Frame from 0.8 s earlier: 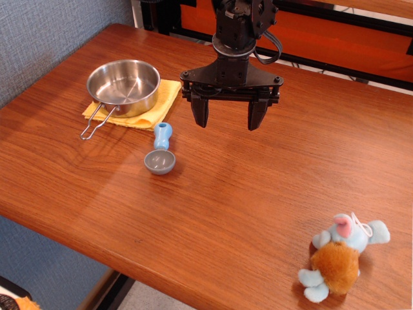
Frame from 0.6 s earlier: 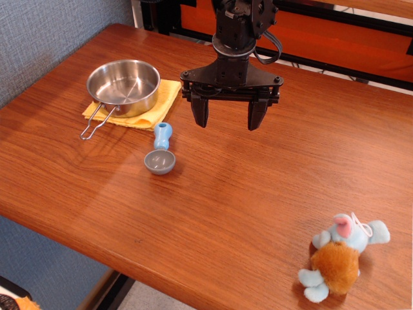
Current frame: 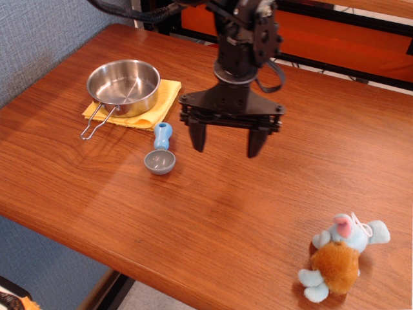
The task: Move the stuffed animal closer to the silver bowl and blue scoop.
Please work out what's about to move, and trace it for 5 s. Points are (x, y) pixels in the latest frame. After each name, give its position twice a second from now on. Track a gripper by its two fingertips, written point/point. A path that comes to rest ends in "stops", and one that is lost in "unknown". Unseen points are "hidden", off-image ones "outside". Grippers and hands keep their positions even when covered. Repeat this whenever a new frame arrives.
blue and brown stuffed animal: (340, 256) (340, 256) (340, 256) (340, 256) (342, 257) (342, 259) (325, 227) (304, 185) (282, 144) (272, 133) (265, 137)
black robot gripper: (199, 151)/(251, 157) (214, 182)/(273, 191) (256, 217)/(323, 233) (288, 256)/(356, 278) (301, 270)/(365, 292) (309, 275)/(359, 293) (296, 243)/(338, 256) (278, 202)/(316, 211) (260, 161)/(293, 166) (250, 152)/(283, 155) (240, 157)/(282, 160)

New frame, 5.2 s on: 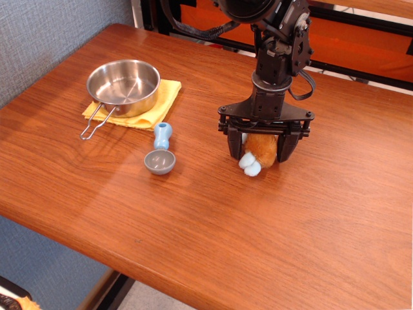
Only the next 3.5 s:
black robot gripper: (236, 159)/(281, 162) (230, 143)/(278, 146) (228, 130)/(279, 133) (263, 146)/(324, 155) (314, 162)/(378, 186) (352, 161)/(410, 202) (348, 146)/(394, 198) (336, 134)/(376, 185)

